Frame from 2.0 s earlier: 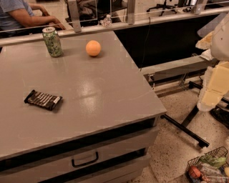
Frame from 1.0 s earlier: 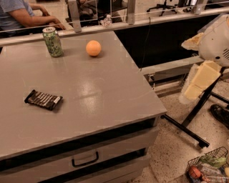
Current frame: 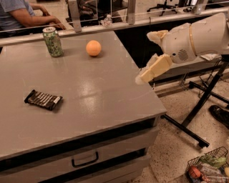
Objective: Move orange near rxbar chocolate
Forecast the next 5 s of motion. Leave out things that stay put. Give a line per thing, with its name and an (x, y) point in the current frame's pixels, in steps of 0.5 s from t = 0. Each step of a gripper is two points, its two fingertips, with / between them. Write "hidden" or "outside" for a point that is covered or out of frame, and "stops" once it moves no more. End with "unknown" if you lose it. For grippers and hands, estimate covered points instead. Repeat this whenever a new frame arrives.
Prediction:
robot gripper: (138, 81)/(148, 35) (132, 80)/(144, 35) (126, 78)/(141, 36) (118, 73)/(134, 37) (110, 68)/(128, 37) (103, 63)/(121, 36) (94, 60)/(113, 35) (90, 60)/(106, 37) (89, 58)/(98, 42) (89, 55)/(93, 43) (92, 53)/(94, 40)

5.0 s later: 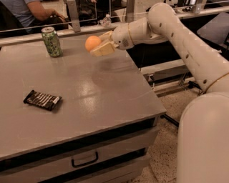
orange: (93, 44) (92, 46) (91, 48) (81, 55) (74, 60) (68, 64) (63, 68) (59, 79) (58, 81) (60, 81) (69, 79)
robot gripper: (92, 53)/(94, 40) (91, 55)/(93, 41) (89, 57)/(92, 44) (80, 64)/(82, 50) (73, 69)/(74, 55) (68, 73)/(69, 59) (63, 78)/(63, 63) (59, 88)/(59, 73) (59, 91)/(59, 75) (63, 94)/(61, 73) (71, 99)/(67, 63)

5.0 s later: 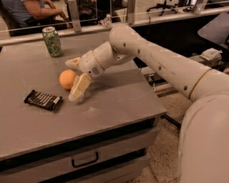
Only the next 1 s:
robot gripper: (71, 99)/(67, 63) (77, 95)/(76, 58) (86, 89)/(92, 51)

